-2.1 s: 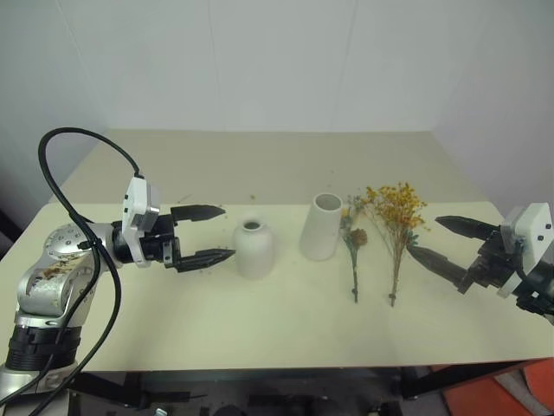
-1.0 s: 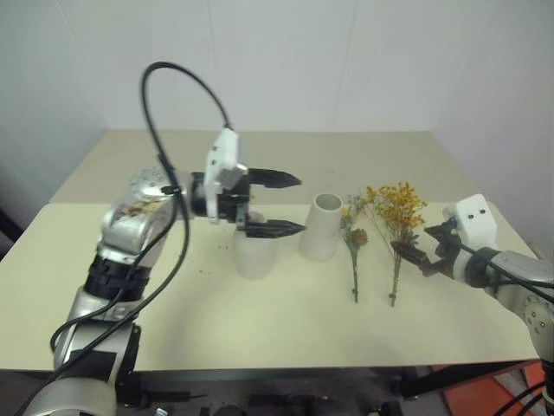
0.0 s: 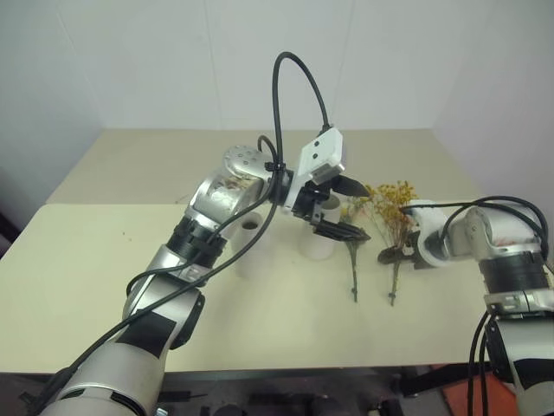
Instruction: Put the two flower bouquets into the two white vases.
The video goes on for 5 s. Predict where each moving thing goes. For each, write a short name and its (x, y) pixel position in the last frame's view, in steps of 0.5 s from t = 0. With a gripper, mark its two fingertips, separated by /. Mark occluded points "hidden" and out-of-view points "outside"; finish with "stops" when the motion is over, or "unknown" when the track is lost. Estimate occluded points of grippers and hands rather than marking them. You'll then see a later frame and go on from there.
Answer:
yellow flower bouquet: (396, 236) (393, 236) (379, 236) (428, 113) (370, 62) (331, 91) (324, 141) (325, 163) stops
left gripper: (370, 195)/(370, 237) (373, 194)/(375, 238) (368, 194)/(370, 237) (324, 173)/(332, 210) (292, 175)/(306, 206) (290, 177)/(303, 207) (294, 178)/(306, 209) (298, 187)/(309, 220) (301, 201)/(310, 236) (304, 216)/(310, 252) (288, 217)/(295, 253)
right gripper: (401, 245)/(377, 259) (397, 251)/(378, 264) (392, 257)/(389, 262) (409, 160)/(407, 165) (348, 122)/(345, 125) (326, 151)/(319, 154) (331, 175)/(313, 181) (344, 196)/(316, 207) (354, 227)/(328, 239) (364, 257)/(340, 271) (358, 253)/(355, 257)

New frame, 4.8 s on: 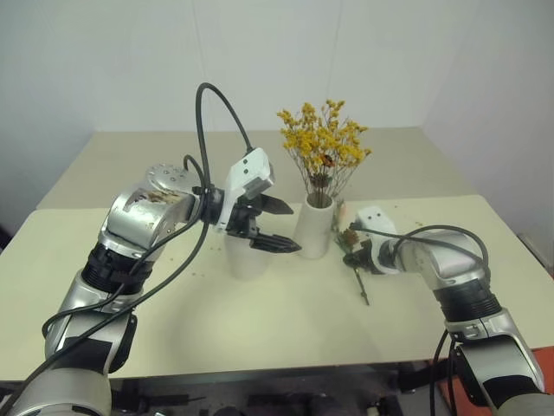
yellow flower bouquet: (325, 163) (325, 163) (325, 163) (325, 163) (317, 164) stops
mixed bouquet with pine cone: (349, 246) (371, 241) (420, 186) (399, 103) (313, 86) (265, 89) (242, 96) (228, 97) (224, 97) (232, 93) (230, 99)
left gripper: (294, 212)/(302, 248) (278, 224)/(284, 260) (263, 215)/(271, 251) (253, 207)/(262, 243) (230, 208)/(246, 240) (218, 209)/(238, 240) stops
right gripper: (348, 256)/(343, 260) (374, 248)/(372, 252) (408, 219)/(405, 222) (374, 158)/(370, 160) (304, 150)/(300, 152) (269, 149)/(264, 151) (252, 151)/(247, 153) (241, 151)/(236, 153) (237, 151)/(233, 153) (238, 147)/(234, 149) (236, 148)/(230, 151)

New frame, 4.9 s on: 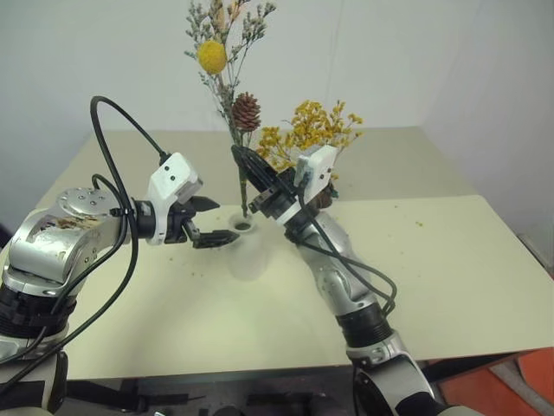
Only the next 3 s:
mixed bouquet with pine cone: (232, 92) (220, 127) (208, 163) (220, 162) (213, 170) stops
left gripper: (220, 205)/(240, 236) (219, 207)/(239, 237) (217, 208)/(239, 238) (221, 204)/(242, 234) (223, 214)/(242, 243) (214, 227)/(233, 256) (206, 231)/(226, 262)
right gripper: (235, 145)/(231, 146) (236, 163)/(223, 168) (237, 181)/(216, 189) (257, 183)/(225, 202) (294, 198)/(266, 222) (332, 213)/(305, 240) (348, 224)/(323, 252)

